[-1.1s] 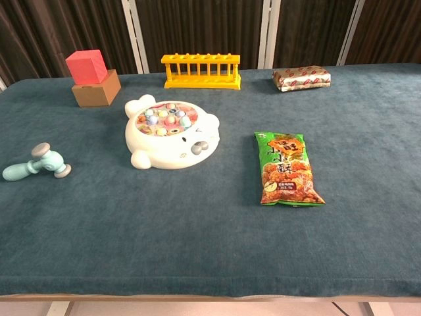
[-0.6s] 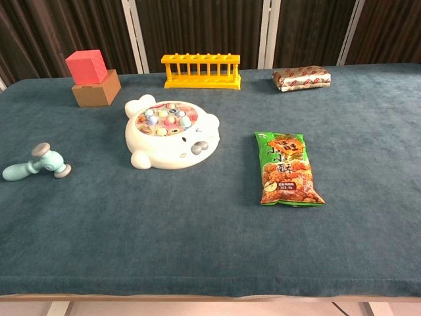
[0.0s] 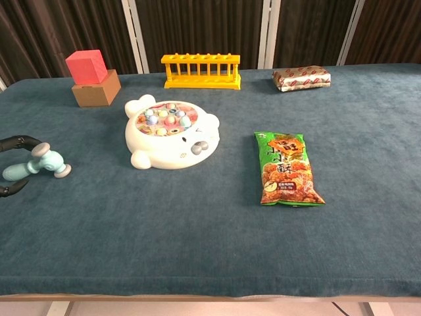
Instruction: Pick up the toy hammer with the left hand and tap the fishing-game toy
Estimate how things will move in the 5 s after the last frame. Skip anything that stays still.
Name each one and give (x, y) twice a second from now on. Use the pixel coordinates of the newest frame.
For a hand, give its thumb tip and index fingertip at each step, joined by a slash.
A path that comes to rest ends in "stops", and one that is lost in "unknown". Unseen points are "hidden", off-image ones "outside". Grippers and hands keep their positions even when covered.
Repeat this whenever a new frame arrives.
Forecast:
light blue toy hammer: (39, 164) (39, 164) (39, 164) (38, 164) (38, 162) (37, 152) (35, 131) (64, 122) (99, 108) (117, 99) (125, 107)
left robot hand: (28, 180)/(43, 144) (37, 174)/(45, 146) (38, 173)/(39, 151) (38, 173)/(38, 153) (37, 172)/(36, 154) (36, 163)/(34, 145) (35, 143)/(31, 126) (65, 133)/(62, 116) (99, 117)/(98, 102) (118, 109)/(117, 94) (125, 118)/(125, 102)

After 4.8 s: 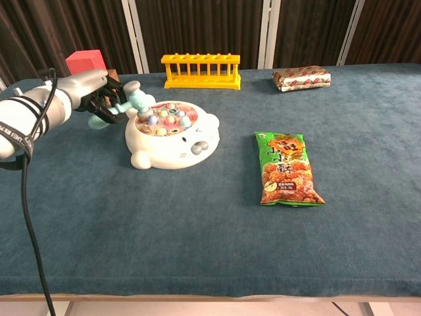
light blue toy hammer: (124, 105) (126, 111) (142, 97) (146, 115) (141, 103) (90, 142) (88, 157) stops
left robot hand: (124, 116)/(124, 100) (126, 120)/(126, 105) (143, 106)/(142, 90) (147, 124)/(147, 108) (143, 113)/(142, 96) (92, 152)/(92, 135) (91, 167)/(91, 149) (87, 167)/(93, 148) (84, 168)/(95, 142) (78, 167)/(96, 131) (59, 159)/(78, 111)

